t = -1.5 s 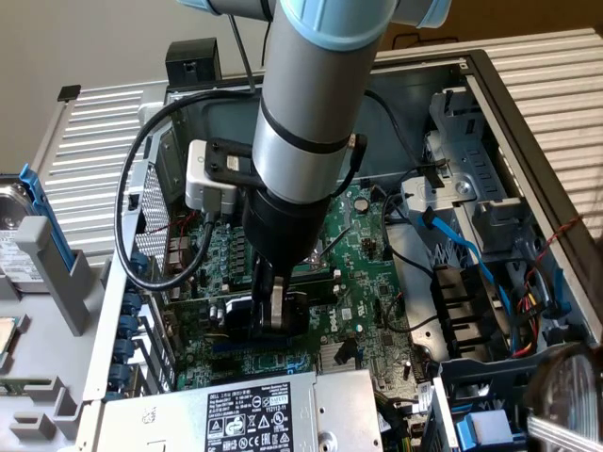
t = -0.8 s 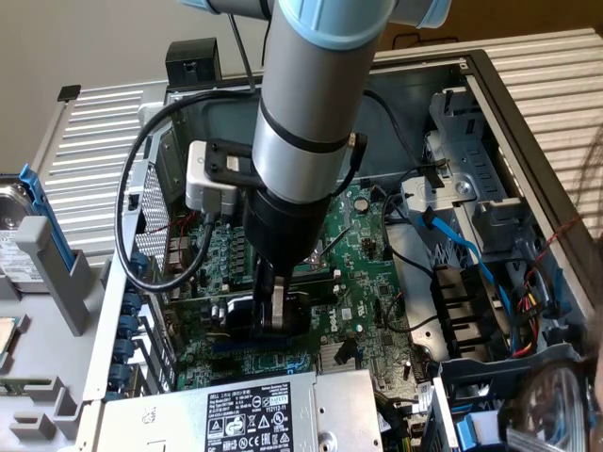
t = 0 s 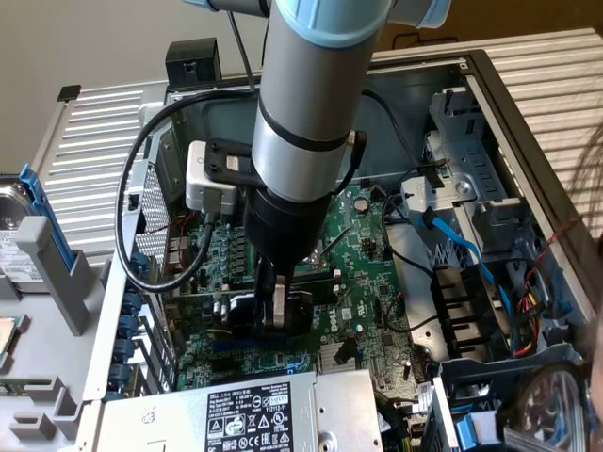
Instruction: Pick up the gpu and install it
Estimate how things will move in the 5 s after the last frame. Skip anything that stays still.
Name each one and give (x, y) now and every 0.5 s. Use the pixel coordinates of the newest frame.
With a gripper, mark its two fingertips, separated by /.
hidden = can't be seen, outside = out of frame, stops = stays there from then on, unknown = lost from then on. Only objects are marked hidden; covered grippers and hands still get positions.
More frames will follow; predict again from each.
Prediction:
graphics card with black cooler: (243, 316) (243, 314) (243, 311) (242, 309) (241, 306) (238, 304) (236, 302) (236, 302) (237, 302) (240, 303) (242, 304)
black two-finger gripper: (271, 337)/(271, 318) (271, 336)/(271, 316) (271, 334)/(271, 314) (270, 333)/(271, 313) (269, 332)/(270, 311) (266, 330)/(267, 309) (264, 328)/(265, 308) (263, 328)/(264, 307) (265, 329)/(266, 308) stops

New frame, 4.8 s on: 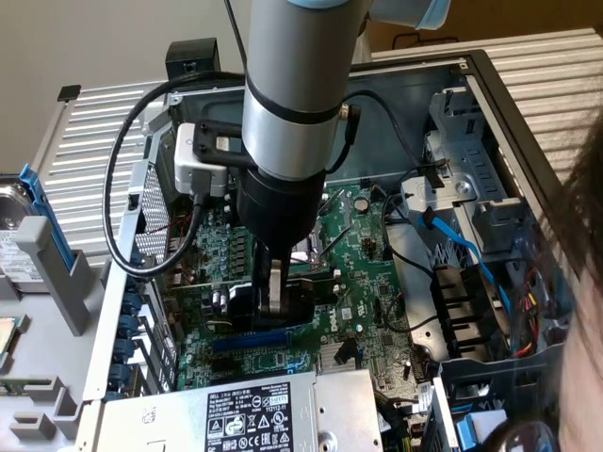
graphics card with black cooler: (242, 303) (241, 305) (241, 307) (240, 310) (239, 312) stops

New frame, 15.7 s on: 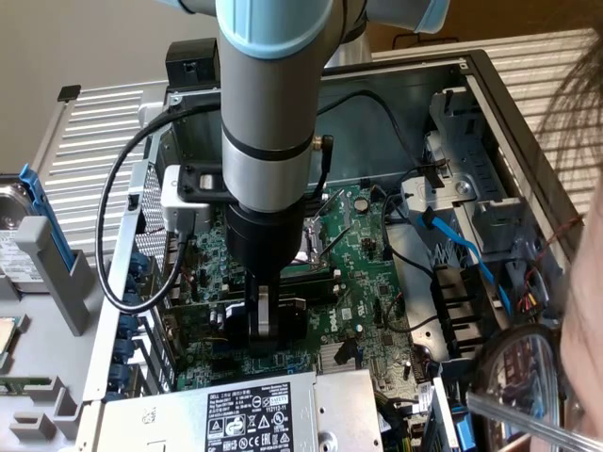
black two-finger gripper: (263, 354)/(263, 320) (263, 354)/(263, 320) (263, 356)/(263, 317) (263, 360)/(263, 311) (263, 360)/(263, 310) (263, 360)/(262, 308) (261, 351)/(260, 299) (258, 340)/(258, 288) (255, 326)/(256, 274) (253, 320)/(255, 268) (253, 317)/(254, 265)

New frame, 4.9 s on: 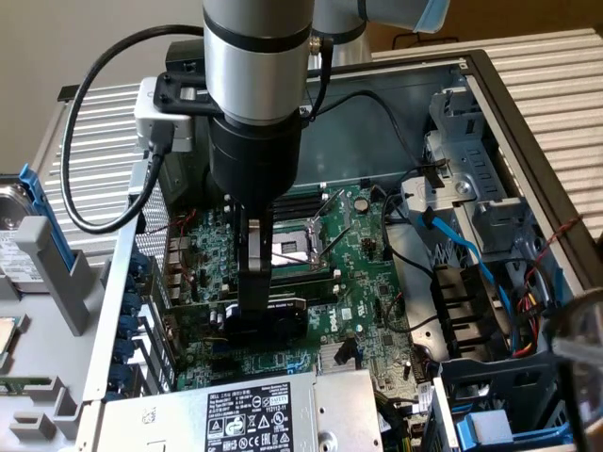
black two-finger gripper: (253, 317)/(254, 265) (253, 317)/(254, 265) (253, 317)/(254, 265) (253, 317)/(254, 265) (253, 317)/(254, 265) (253, 314)/(254, 268) (253, 309)/(254, 275) (253, 304)/(254, 281) (253, 299)/(253, 287) stops

